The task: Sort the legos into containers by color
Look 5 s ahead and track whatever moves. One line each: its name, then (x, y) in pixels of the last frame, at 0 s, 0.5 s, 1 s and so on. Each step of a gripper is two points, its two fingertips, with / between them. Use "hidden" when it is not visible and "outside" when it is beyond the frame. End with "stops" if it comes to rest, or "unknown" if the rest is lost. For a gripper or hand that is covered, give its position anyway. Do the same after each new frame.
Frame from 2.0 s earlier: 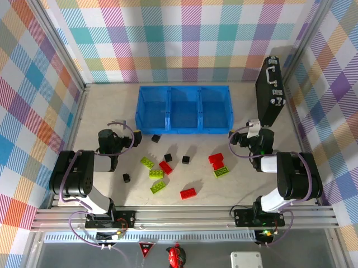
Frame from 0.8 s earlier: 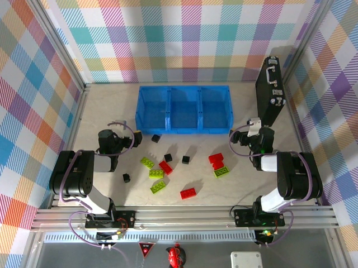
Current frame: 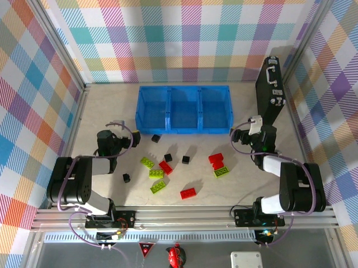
red lego brick: (216, 158) (216, 158) (216, 158) (216, 158) (216, 158) (216, 158) (216, 158) (217, 158) (217, 156) (216, 151) (215, 141)
robot's left gripper: (119, 130)/(136, 131) (114, 127)/(132, 125) (108, 129)/(127, 124) (112, 132)/(132, 129) stops
robot's right gripper: (233, 128)/(251, 126) (233, 129)/(251, 128) (227, 137)/(243, 138) (222, 145)/(237, 148) (213, 152)/(228, 152) (207, 160)/(223, 157) (209, 161)/(224, 156) (210, 162)/(223, 158) (210, 160)/(222, 156) (209, 155)/(221, 151) (209, 138)/(222, 136)

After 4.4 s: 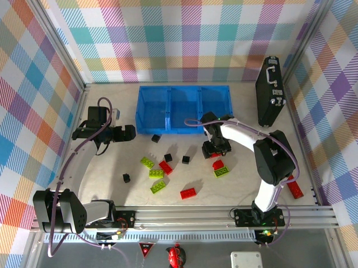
red lego brick: (216, 154) (216, 143) (215, 133) (215, 122) (216, 121) (216, 119) (215, 121) stops
robot's left gripper: (112, 134)/(131, 132) (112, 134)/(132, 132) (112, 134)/(132, 132) (112, 134)/(132, 132) (112, 134)/(132, 132) (112, 134)/(132, 133) (112, 134)/(131, 133) (112, 134)/(131, 133) (112, 134)/(131, 133) (119, 135)/(137, 133) (139, 135)/(153, 136)
robot's right gripper: (209, 157)/(221, 153) (209, 142)/(221, 139) (209, 128)/(221, 127) (209, 123)/(220, 123) (210, 123)/(221, 122) (210, 119)/(221, 119) (210, 123)/(221, 122) (208, 121)/(221, 121) (210, 115)/(223, 115) (213, 116)/(227, 116) (214, 121)/(229, 122)

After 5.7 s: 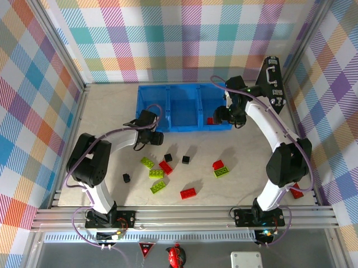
robot's left gripper: (151, 138)/(160, 139) (152, 137)/(159, 139) (152, 137)/(158, 138) (152, 133)/(157, 134) (153, 123)/(159, 124) (153, 121)/(158, 121) (151, 124)/(157, 124) (151, 124)/(158, 124) (150, 120)/(157, 120) (140, 121)/(148, 121) (129, 127)/(138, 128)
robot's right gripper: (218, 122)/(232, 123) (219, 123)/(233, 124) (219, 123)/(233, 124) (219, 124)/(234, 124) (220, 126)/(235, 126) (221, 128)/(236, 129) (222, 130)/(237, 130) (223, 133)/(238, 134) (222, 139)/(237, 140) (216, 148)/(230, 148) (212, 160)/(225, 159)

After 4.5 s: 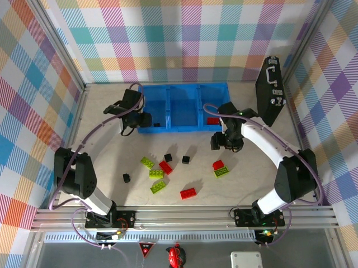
small red lego brick: (218, 165) (218, 165) (218, 165) (220, 165) (223, 164) (224, 164) (222, 151) (219, 134) (217, 119) (213, 112) (211, 113)
robot's left gripper: (140, 121)/(147, 121) (129, 127)/(138, 129) (127, 138)/(135, 140) stops
robot's right gripper: (215, 149)/(229, 149) (212, 160)/(225, 159) (211, 164)/(223, 163) (214, 166)/(225, 164) (217, 164)/(227, 162) (220, 164)/(228, 162) (218, 156)/(226, 155) (215, 132)/(223, 132) (214, 116)/(223, 116) (210, 110)/(217, 110) (207, 112)/(214, 112)

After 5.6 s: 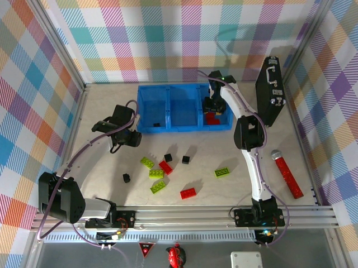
black lego brick: (126, 178) (126, 178) (126, 178) (126, 178) (126, 178) (126, 178) (126, 178) (128, 178) (131, 154) (140, 131) (149, 112)
robot's left gripper: (128, 137)/(136, 139) (128, 134)/(137, 136) (131, 140)/(142, 140) (125, 149)/(137, 146) (121, 163)/(131, 159) (121, 174)/(128, 170) (122, 176)/(127, 173) (124, 176)/(129, 174) (128, 151)/(132, 149) (139, 122)/(143, 121) (147, 110)/(150, 109)
robot's right gripper: (206, 113)/(215, 114) (208, 114)/(218, 115) (209, 124)/(219, 125) (212, 134)/(223, 134) (212, 139)/(223, 139) (213, 140)/(223, 140) (214, 142)/(225, 143) (215, 142)/(226, 142) (217, 144)/(228, 144) (222, 146)/(232, 147) (226, 148)/(237, 148)

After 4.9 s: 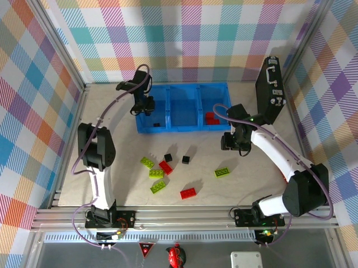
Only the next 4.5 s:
robot's left gripper: (146, 110)/(149, 109) (149, 110)/(153, 110) (145, 114)/(149, 114) (145, 114)/(150, 115) (145, 114)/(151, 115) (143, 112)/(150, 112) (134, 122)/(141, 122) (134, 128)/(141, 128) stops
robot's right gripper: (225, 147)/(236, 148) (228, 150)/(239, 150) (229, 152)/(240, 152) (230, 153)/(241, 153) (230, 153)/(241, 153) (229, 153)/(241, 153) (226, 159)/(237, 159) (217, 164)/(231, 164) (214, 174)/(229, 172) (214, 174)/(228, 173)

